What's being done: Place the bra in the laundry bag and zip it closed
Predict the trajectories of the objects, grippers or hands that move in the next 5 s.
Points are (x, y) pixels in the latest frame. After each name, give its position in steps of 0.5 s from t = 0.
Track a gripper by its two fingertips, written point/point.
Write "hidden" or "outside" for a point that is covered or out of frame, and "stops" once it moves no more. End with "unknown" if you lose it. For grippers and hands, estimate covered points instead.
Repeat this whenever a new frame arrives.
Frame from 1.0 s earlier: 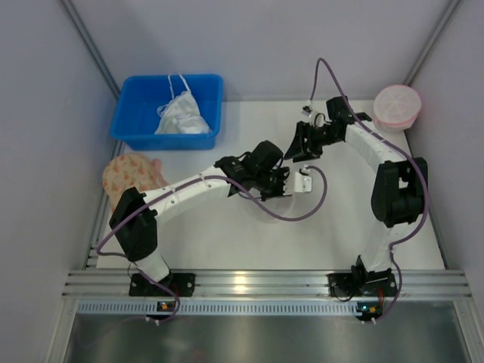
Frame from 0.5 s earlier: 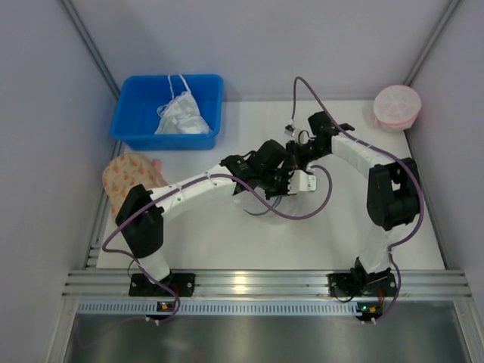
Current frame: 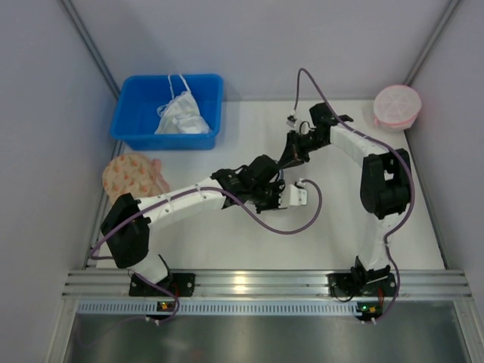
white round mesh laundry bag with dark trim: (263, 185) (266, 190) (266, 191) (265, 187) (266, 192) (263, 191) (263, 185) (264, 181) (270, 171) (281, 148) (301, 122)
robot's left gripper: (279, 207)/(279, 207) (292, 196)/(292, 196) (294, 193)/(294, 193) (281, 207)/(281, 207) (286, 204)/(286, 204) (288, 196)/(288, 196) (279, 204)/(279, 204) (277, 211)/(277, 211) (280, 202)/(280, 203) (249, 162)/(259, 176) (235, 154)/(252, 170)
robot's right gripper: (278, 168)/(278, 168) (285, 163)/(294, 164) (284, 179)/(284, 179) (278, 171)/(280, 171) (284, 166)/(296, 167) (281, 186)/(286, 188) (281, 177)/(281, 177) (279, 168)/(288, 172) (286, 178)/(295, 181) (281, 179)/(281, 179) (319, 127)/(319, 127)

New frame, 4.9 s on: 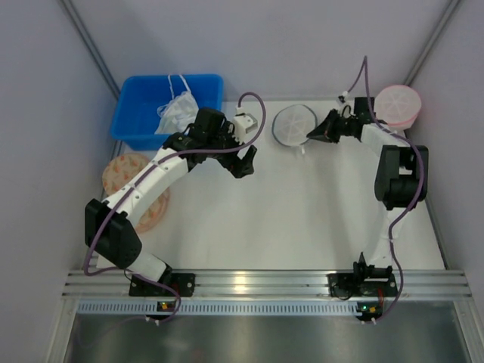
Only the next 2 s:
white round mesh laundry bag with dark trim: (294, 126) (331, 105) (336, 103) stops
robot's left gripper: (237, 154)/(253, 171) (230, 155)/(247, 170) (218, 153)/(238, 164) (212, 169)/(232, 176) unknown
robot's right gripper: (308, 137)/(308, 137) (339, 112)/(341, 115) (343, 100)/(357, 111) (321, 161)/(341, 157) unknown

